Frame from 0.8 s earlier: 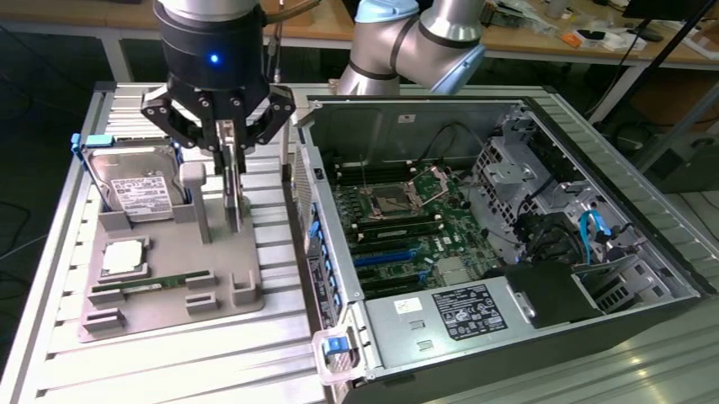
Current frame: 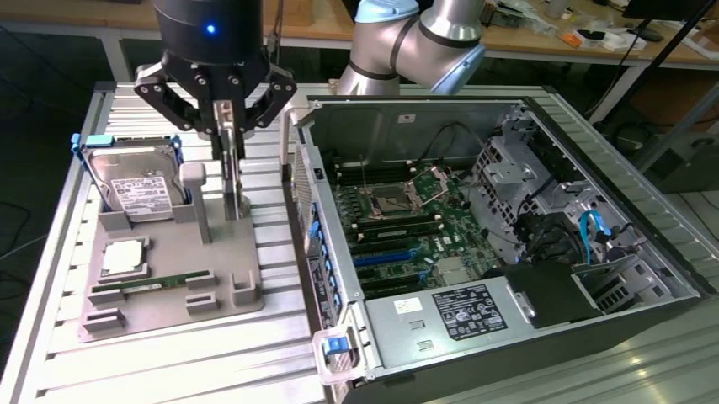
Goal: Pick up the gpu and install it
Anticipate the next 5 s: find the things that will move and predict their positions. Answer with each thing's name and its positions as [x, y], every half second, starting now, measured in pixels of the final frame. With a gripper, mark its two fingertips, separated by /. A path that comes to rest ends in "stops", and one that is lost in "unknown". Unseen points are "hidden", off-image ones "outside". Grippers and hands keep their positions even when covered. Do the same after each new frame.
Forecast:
black graphics card: [229, 164] [228, 153] [227, 142] [233, 139] [241, 137] [249, 135] [264, 134] [281, 134] [296, 134] [312, 133] [325, 132]
gripper: [237, 152]/[220, 154] [236, 143]/[219, 144] [235, 132]/[217, 133] [234, 126]/[216, 126] [238, 125]/[220, 126] [251, 124]/[233, 125] [266, 124]/[249, 124] [282, 123]/[265, 124] [298, 122]/[281, 123] [312, 121]/[296, 122] [327, 121]/[311, 121]

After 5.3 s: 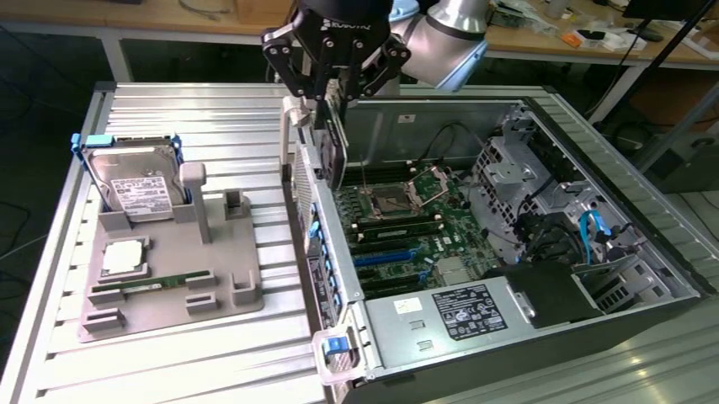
black graphics card: [334, 132] [347, 132] [365, 131] [380, 131] [393, 130] [406, 130] [417, 130] [429, 130] [440, 130] stops
gripper: [335, 120]/[319, 121] [349, 120]/[333, 120] [362, 119]/[347, 120] [376, 118]/[362, 119] [392, 118]/[378, 118] [405, 117]/[391, 118] [418, 116]/[404, 117] [431, 116]/[418, 116] [443, 115]/[430, 116] stops

